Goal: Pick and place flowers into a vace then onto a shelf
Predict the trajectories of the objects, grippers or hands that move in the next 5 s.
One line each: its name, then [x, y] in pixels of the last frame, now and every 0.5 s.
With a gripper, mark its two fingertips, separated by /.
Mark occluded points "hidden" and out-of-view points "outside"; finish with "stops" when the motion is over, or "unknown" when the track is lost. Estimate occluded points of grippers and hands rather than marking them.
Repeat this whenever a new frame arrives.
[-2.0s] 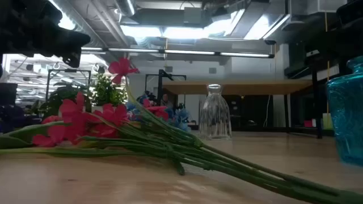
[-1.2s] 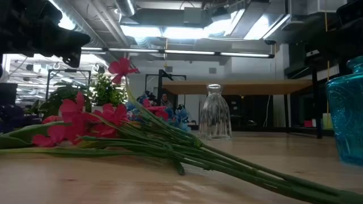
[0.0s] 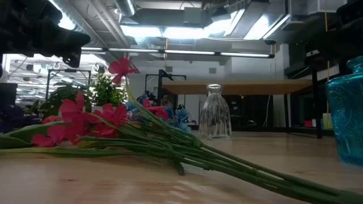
robot's left gripper: [89, 40]/[88, 39] [89, 40]/[88, 39] [89, 40]/[88, 39] [89, 40]/[88, 39] [90, 39]/[89, 39] [90, 39]/[89, 39] [90, 39]/[89, 39] [96, 44]/[96, 44] [109, 48]/[109, 48] [122, 46]/[122, 46] [124, 37]/[124, 37]
robot's right gripper: [313, 38]/[311, 38] [313, 38]/[312, 38] [313, 38]/[311, 38] [313, 38]/[311, 38] [313, 38]/[312, 38] [313, 37]/[311, 38] [305, 35]/[304, 36] [287, 24]/[287, 24] [257, 39]/[257, 39] [252, 41]/[252, 41] [240, 37]/[239, 38]

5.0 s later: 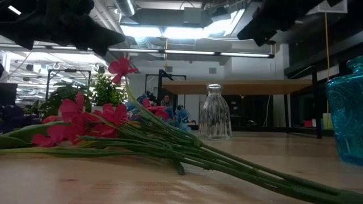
robot's right gripper: [240, 37]/[239, 38] [238, 35]/[238, 35] [233, 14]/[233, 15] [223, 0]/[223, 1] outside [217, 31]/[213, 52] [199, 94]/[203, 105] [191, 142]/[200, 144] [185, 137]/[197, 143] [176, 151]/[190, 157] [176, 153]/[190, 158]

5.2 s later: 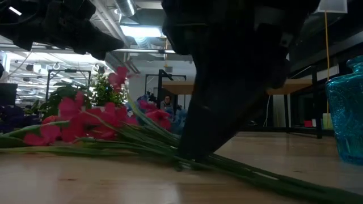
pink flower bunch with long green stems: [150, 141] [142, 139] [139, 122] [146, 95] [158, 67] [170, 39] [177, 37] [176, 14] [181, 8] [190, 10] [208, 8]
red flower with thick stem and broad leaves: [30, 135] [29, 136] [32, 136] [37, 137] [43, 139] [48, 142] [50, 142] [42, 137] [37, 137] stops
robot's left gripper: [123, 44]/[123, 44] [123, 44]/[123, 44] [123, 43]/[123, 43] [124, 37]/[124, 37] stops
robot's right gripper: [188, 160]/[199, 162] [197, 163]/[197, 163] [200, 137]/[200, 137] [214, 110]/[214, 110] [205, 67]/[205, 67] [215, 40]/[215, 40] [218, 40]/[218, 40] [212, 22]/[212, 22] [219, 2]/[219, 2] [220, 16]/[220, 16] [224, 24]/[224, 24]

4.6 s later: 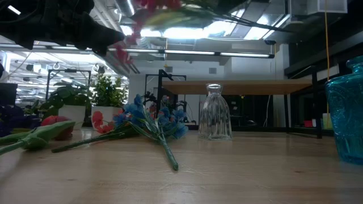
pink flower bunch with long green stems: [192, 10] [212, 8] [230, 7] [238, 2] [227, 2] [218, 5] [209, 7] [206, 18] [204, 25] [202, 30] [200, 36]
robot's right gripper: [219, 14]/[219, 14] [225, 20]/[225, 20] [234, 15]/[234, 15] outside outside outside [210, 7]/[210, 7] [205, 22]/[205, 22] [203, 30]/[203, 30] [201, 36]/[201, 38] [201, 46]/[200, 48]

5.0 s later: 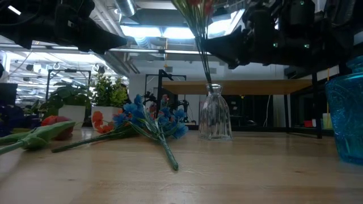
pink flower bunch with long green stems: [200, 36] [200, 44] stops
robot's left gripper: [126, 41]/[126, 41] [126, 42]/[126, 42] [126, 45]/[126, 45] [126, 45]/[126, 45] [126, 45]/[126, 45] [126, 45]/[126, 45] [125, 46]/[125, 46] [123, 52]/[123, 52] [117, 57]/[117, 57] [119, 63]/[119, 63] [100, 73]/[100, 73]
robot's right gripper: [201, 46]/[200, 48] [200, 53]/[200, 55] [200, 57]/[200, 59] [200, 60]/[200, 63] [205, 57]/[205, 61] [220, 46]/[218, 52] [230, 51]/[229, 52] [236, 48]/[236, 48] [236, 47]/[236, 48] [236, 45]/[235, 45] [236, 44]/[235, 45]

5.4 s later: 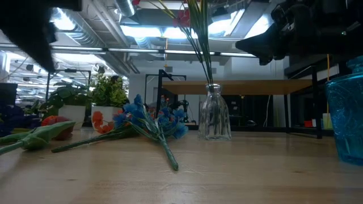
robot's left gripper: [51, 74]/[51, 74] [23, 80]/[23, 80] [23, 80]/[23, 80] [30, 79]/[30, 77] [32, 80]/[35, 75] [38, 83]/[44, 78] [36, 91]/[42, 87] [41, 90]/[48, 86] [19, 118]/[27, 118] [13, 134]/[22, 134] [17, 134]/[27, 135]

